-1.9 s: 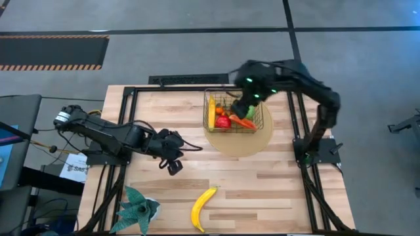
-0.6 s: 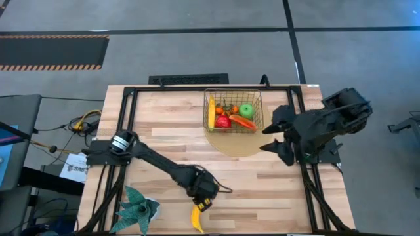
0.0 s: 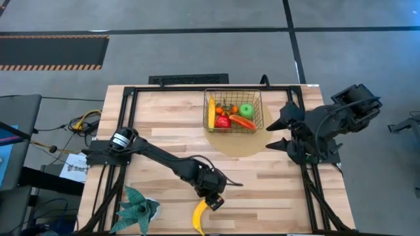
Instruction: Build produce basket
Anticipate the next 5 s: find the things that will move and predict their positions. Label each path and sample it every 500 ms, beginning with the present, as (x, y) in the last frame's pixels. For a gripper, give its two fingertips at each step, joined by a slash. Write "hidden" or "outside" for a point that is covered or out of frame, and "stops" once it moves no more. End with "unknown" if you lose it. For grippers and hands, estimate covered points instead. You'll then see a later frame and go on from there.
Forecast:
yellow banana: (201, 208) (201, 208) (201, 208) (204, 202) (207, 195) (211, 187) (216, 149) (223, 104) (224, 101) (224, 106) (223, 108)
robot's left gripper: (210, 198)/(214, 204) (213, 199)/(217, 206) (211, 193)/(216, 201) (205, 200)/(210, 209) (203, 204)/(207, 213) (211, 192)/(212, 197) (215, 129)/(216, 134) (224, 92)/(226, 96) (224, 98)/(226, 101) (222, 107)/(225, 110) (222, 106)/(227, 113)
robot's right gripper: (267, 147)/(268, 130) (264, 149)/(265, 132) (263, 155)/(264, 138) (264, 157)/(265, 139) (264, 157)/(264, 139) (264, 157)/(264, 139) (258, 144)/(261, 128) (249, 122)/(256, 110) (250, 117)/(258, 105) stops

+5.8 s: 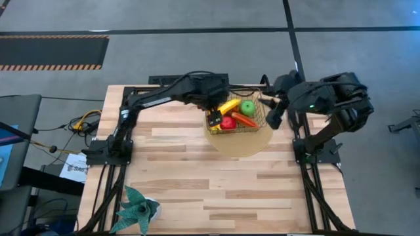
robot's left gripper: (213, 101)/(218, 114) (185, 96)/(190, 108) (177, 121)/(182, 130) (182, 126)/(186, 133) (173, 124)/(176, 130) (169, 127)/(170, 132) (167, 125)/(170, 131) (168, 126)/(170, 132) (170, 130)/(171, 139) (171, 129)/(171, 139) (167, 130)/(166, 141)
robot's right gripper: (258, 101)/(263, 93) (288, 92)/(288, 91) (280, 118)/(280, 118) (282, 117)/(282, 117) (283, 114)/(283, 114) (281, 118)/(281, 118) (267, 131)/(267, 131) (265, 132)/(265, 131) (265, 132)/(265, 131) (264, 130)/(264, 129) (265, 128)/(265, 127)

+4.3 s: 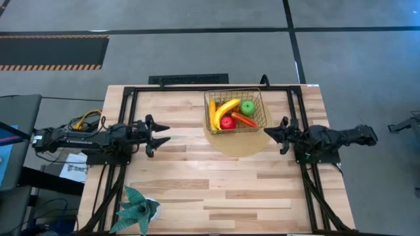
robot's left gripper: (170, 128)/(171, 138) (169, 127)/(168, 137) (162, 131)/(161, 142) (163, 136)/(161, 147) (164, 133)/(164, 143) stops

